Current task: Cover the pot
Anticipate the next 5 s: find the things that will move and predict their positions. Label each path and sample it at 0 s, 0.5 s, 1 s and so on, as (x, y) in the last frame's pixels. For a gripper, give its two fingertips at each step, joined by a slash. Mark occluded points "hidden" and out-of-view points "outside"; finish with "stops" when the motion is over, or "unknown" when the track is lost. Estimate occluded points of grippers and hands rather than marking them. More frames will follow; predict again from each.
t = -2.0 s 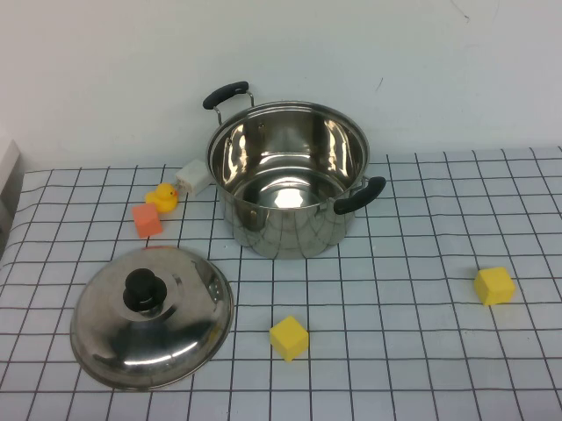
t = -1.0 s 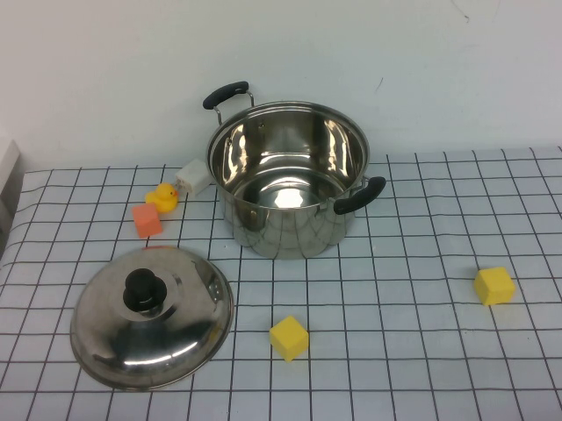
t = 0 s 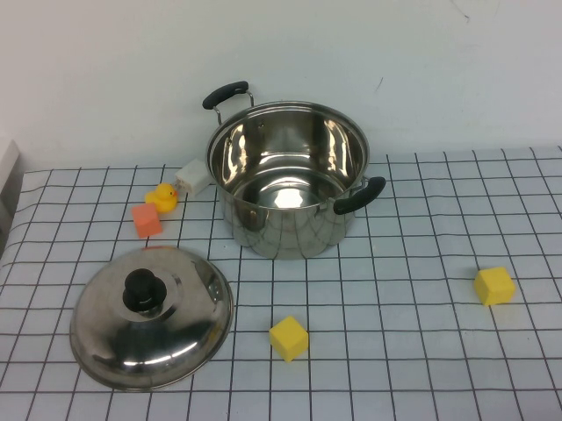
steel lid with black knob: (152, 317) (152, 317) (152, 317) (152, 317) (152, 317) (164, 249) (178, 164) (252, 127) (295, 137) (294, 146) (293, 148)
robot's left gripper: outside outside outside (88, 207)/(115, 207) (125, 262)/(167, 265) (133, 266)/(156, 267) (116, 126)/(143, 126) (271, 59)/(294, 65) (291, 93)/(312, 97) (284, 98)/(305, 99) (293, 105)/(314, 108)

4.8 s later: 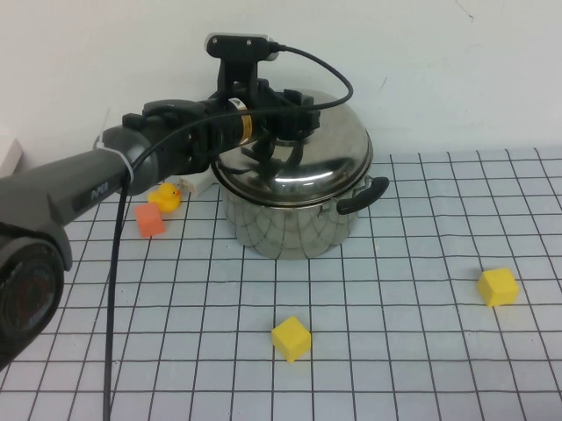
steel lid with black knob: (293, 147) (293, 149) (293, 151) (298, 154) (305, 156) stops
steel pot with black handles: (292, 176) (293, 177) (294, 177) (299, 178) (307, 180) stops
robot's left gripper: (288, 102)/(310, 104) (292, 111)/(313, 113) (295, 112)/(316, 115) (305, 114)/(326, 119) (303, 102)/(340, 113) outside (65, 70)/(65, 71) (55, 288)/(56, 288) (100, 404)/(100, 404) outside outside

